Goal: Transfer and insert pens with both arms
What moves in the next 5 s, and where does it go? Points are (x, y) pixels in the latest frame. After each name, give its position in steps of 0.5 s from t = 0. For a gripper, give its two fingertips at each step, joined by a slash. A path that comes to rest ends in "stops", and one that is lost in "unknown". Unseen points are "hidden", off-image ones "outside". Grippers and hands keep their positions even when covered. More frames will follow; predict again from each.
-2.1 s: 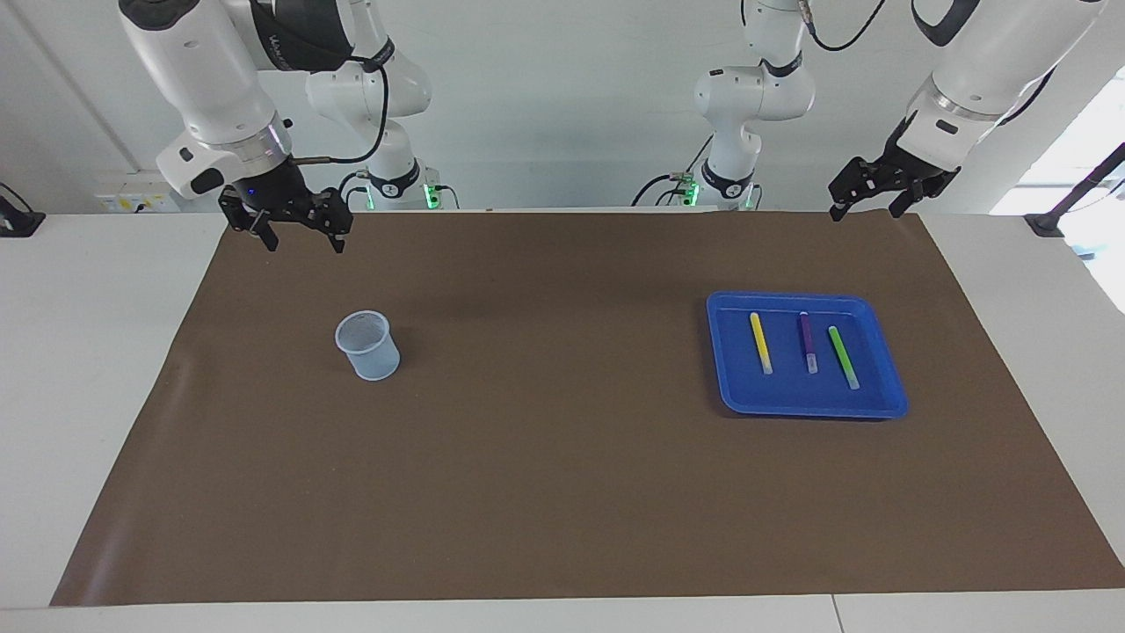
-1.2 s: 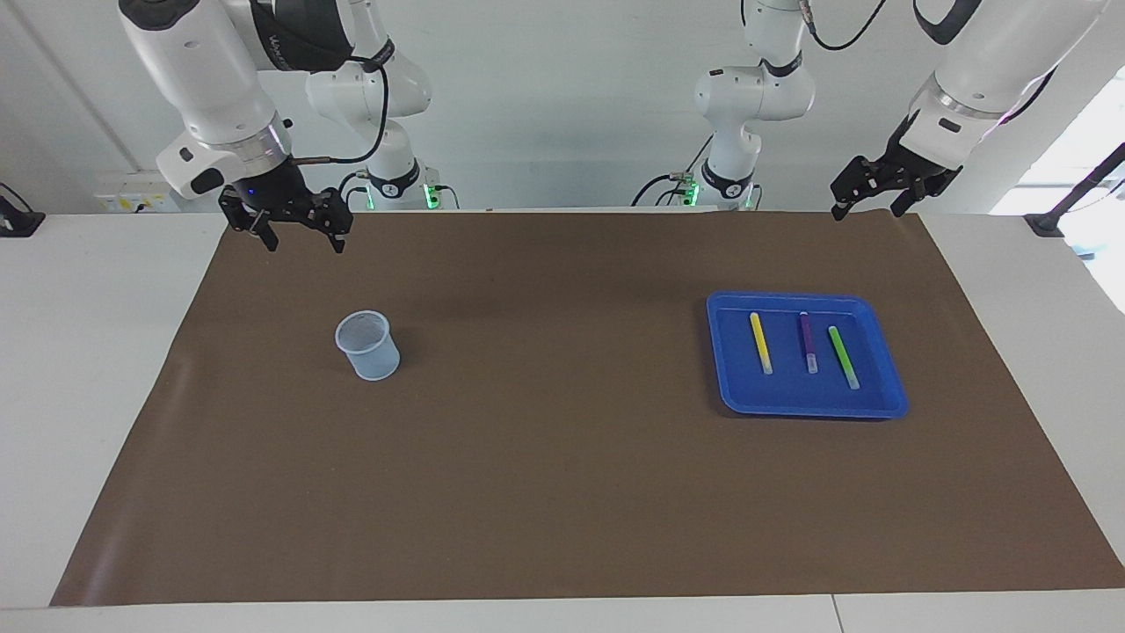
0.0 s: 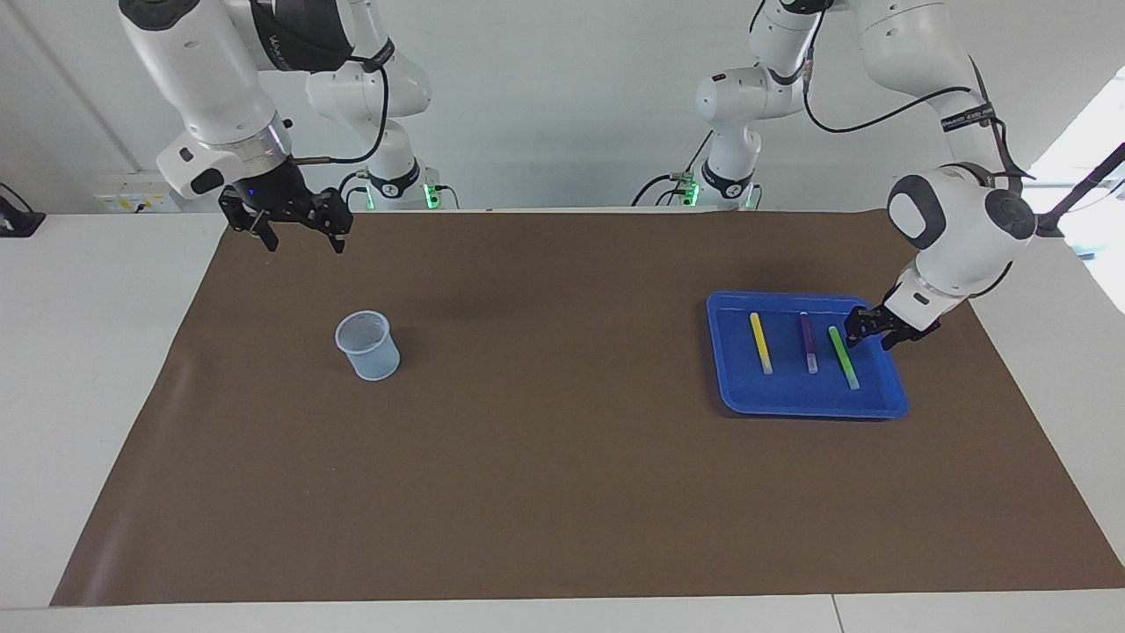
green pen: (844, 357) (844, 357) (844, 357) (847, 358) (856, 354) (860, 329) (813, 291) (745, 252) (697, 239) (673, 237) (661, 237)
robot's left gripper: (848, 350)/(879, 351) (839, 359)/(869, 362) (835, 357)/(864, 360) (841, 358)/(852, 359) (845, 358)/(853, 358) (859, 335)/(868, 335) (800, 292)/(806, 288) (740, 249)/(742, 243) (699, 247)/(699, 239) (669, 243)/(668, 235) (661, 244)/(660, 237)
robot's right gripper: (277, 247)/(339, 249) (277, 247)/(339, 249) (277, 247)/(339, 249) (277, 247)/(339, 249) (277, 247)/(339, 249) (277, 247)/(339, 249) (316, 250)/(375, 245) (446, 239)/(499, 221) (551, 222)/(599, 200) (613, 230)/(661, 209) (619, 229)/(668, 207)

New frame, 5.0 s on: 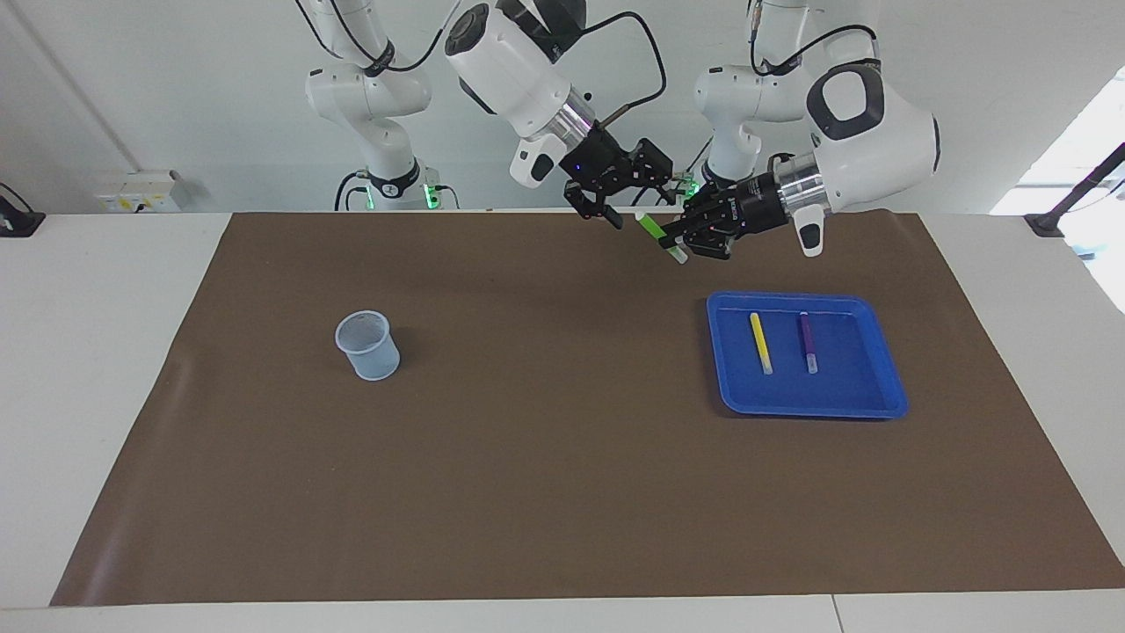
green pen: (661, 237) (663, 239) (661, 237) (661, 239) (603, 266) (506, 293) (411, 310) (365, 325) (363, 335) (364, 348) (364, 351)
robot's left gripper: (660, 244)/(660, 236) (662, 245)/(661, 237) (661, 244)/(660, 237) (664, 248)/(662, 229) (691, 263)/(688, 224) (755, 276)/(776, 259) (796, 298)/(838, 301) (797, 332)/(841, 343) (793, 345)/(835, 355) (796, 349)/(834, 358) (804, 353)/(821, 357)
robot's right gripper: (620, 228)/(669, 205) (618, 234)/(664, 214) (643, 228)/(652, 224) (640, 231)/(649, 227) (598, 258)/(608, 255) (470, 282)/(481, 280) (370, 305)/(380, 305) (346, 309)/(357, 308) (349, 321)/(359, 320) (355, 341)/(364, 341) (353, 341)/(366, 341)

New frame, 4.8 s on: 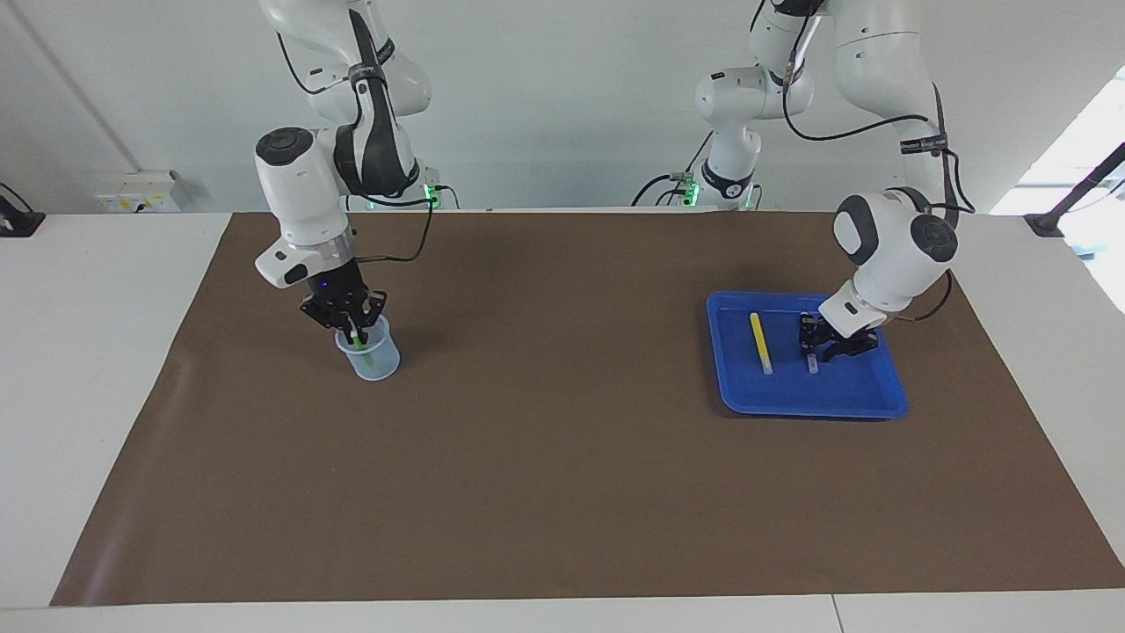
purple pen: (809, 341) (812, 343) (819, 336) (809, 308) (750, 281) (701, 258) (663, 250) (641, 250) stops
robot's left gripper: (801, 352)/(826, 358) (808, 354)/(816, 356) (812, 350)/(820, 351) (808, 325)/(816, 325) (752, 297)/(756, 292) (708, 275)/(709, 268) (666, 267)/(666, 260) (647, 268)/(645, 261) stops
robot's right gripper: (354, 341)/(364, 341) (338, 340)/(379, 339) (308, 295)/(365, 294) (275, 255)/(339, 255) (257, 252)/(324, 254) (283, 252)/(349, 251) (418, 238)/(477, 223) (539, 224)/(594, 200) (578, 244)/(630, 219) (592, 255)/(643, 232) (608, 249)/(641, 234)

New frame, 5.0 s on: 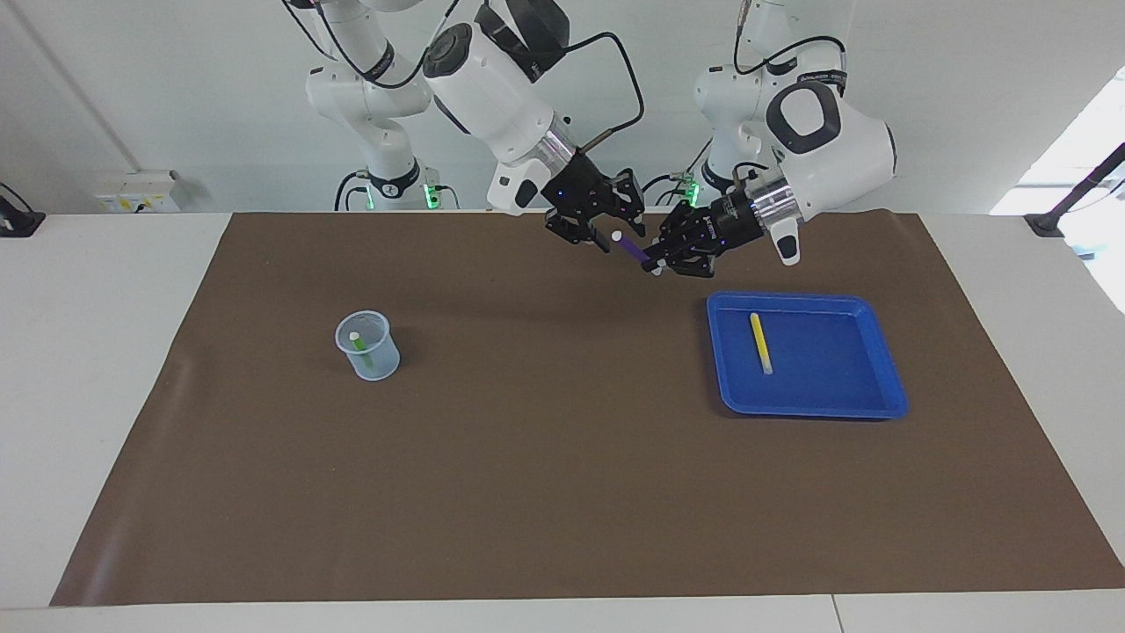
purple pen: (636, 253) (636, 253) (632, 257) (572, 277) (504, 298) (403, 311) (367, 309) (364, 310) (356, 318) (355, 329) (353, 341)
robot's left gripper: (643, 268)/(641, 260) (643, 268)/(641, 260) (646, 272)/(639, 248) (671, 284)/(662, 244) (721, 295)/(732, 270) (762, 309)/(798, 301) (758, 341)/(802, 340) (746, 353)/(788, 354) (746, 351)/(784, 352) (751, 351)/(774, 352) (759, 352)/(767, 352)
robot's right gripper: (606, 249)/(642, 233) (621, 246)/(631, 242) (615, 250)/(625, 246) (546, 273)/(555, 270) (447, 293)/(457, 291) (379, 302)/(389, 301) (355, 295)/(365, 294) (355, 297)/(365, 296) (342, 306)/(352, 305) (343, 322)/(353, 321) (343, 330)/(353, 329)

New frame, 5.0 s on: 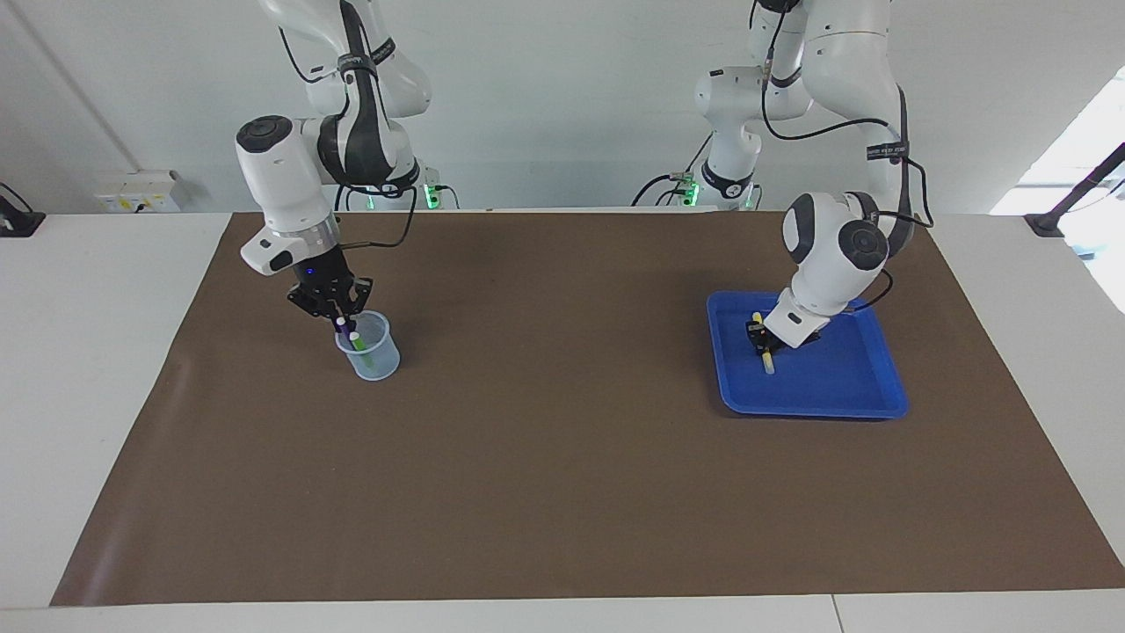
yellow pen: (763, 343) (777, 334) (784, 320) (741, 280) (703, 247) (654, 231) (640, 226) stops
robot's left gripper: (759, 352)/(767, 352) (772, 343)/(780, 343) (769, 311)/(776, 308) (729, 280)/(732, 274) (694, 253)/(695, 246) (656, 242)/(656, 235) (638, 238)/(637, 231) stops
robot's right gripper: (343, 330)/(353, 329) (344, 331)/(354, 331) (343, 332)/(354, 331) (321, 325)/(368, 321) (300, 285)/(356, 280) (268, 256)/(330, 254) (268, 253)/(332, 252) (403, 233)/(457, 221) (534, 211)/(585, 191) (578, 213)/(628, 191) (595, 224)/(645, 204)

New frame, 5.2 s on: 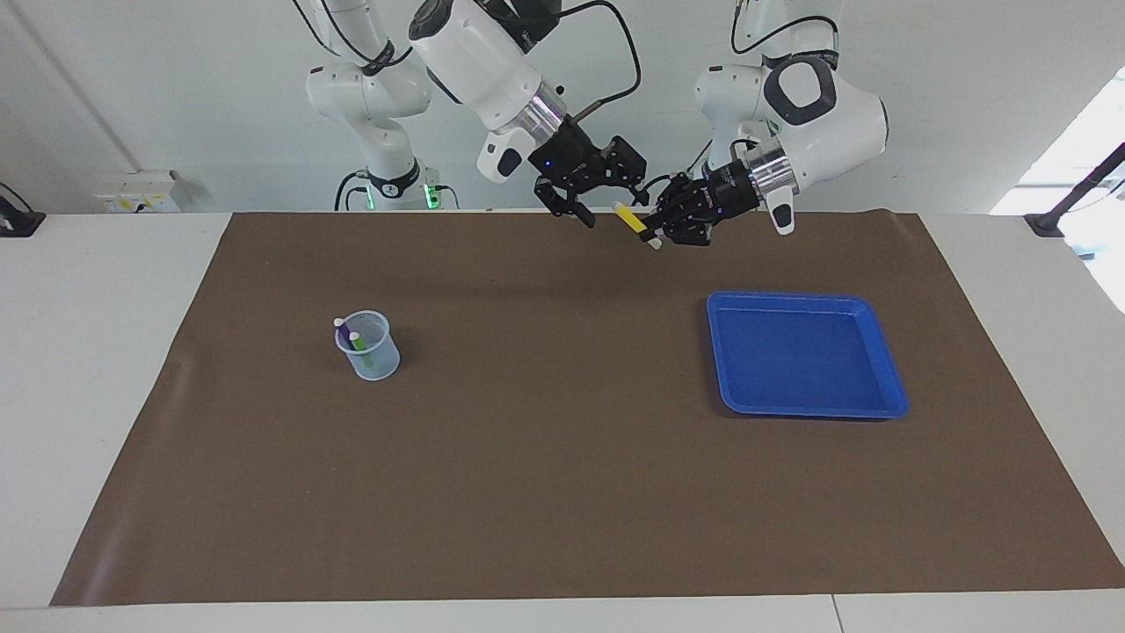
yellow pen: (638, 225) (638, 227) (639, 228) (640, 229) (633, 234) (586, 256) (494, 274) (410, 280) (352, 301) (357, 312) (360, 331)
robot's left gripper: (641, 238)/(639, 231) (642, 239)/(640, 232) (643, 240)/(641, 233) (643, 241)/(641, 233) (643, 243)/(638, 231) (655, 255)/(640, 213) (693, 271)/(693, 240) (758, 261)/(789, 244) (820, 231)/(876, 228) (817, 221)/(873, 216) (806, 218)/(862, 213)
robot's right gripper: (597, 225)/(646, 205) (601, 223)/(650, 204) (598, 226)/(647, 207) (621, 224)/(633, 219) (619, 226)/(628, 222) (566, 261)/(576, 259) (473, 264)/(483, 263) (396, 274)/(407, 273) (342, 292)/(353, 290) (346, 302)/(357, 300) (353, 324)/(363, 323)

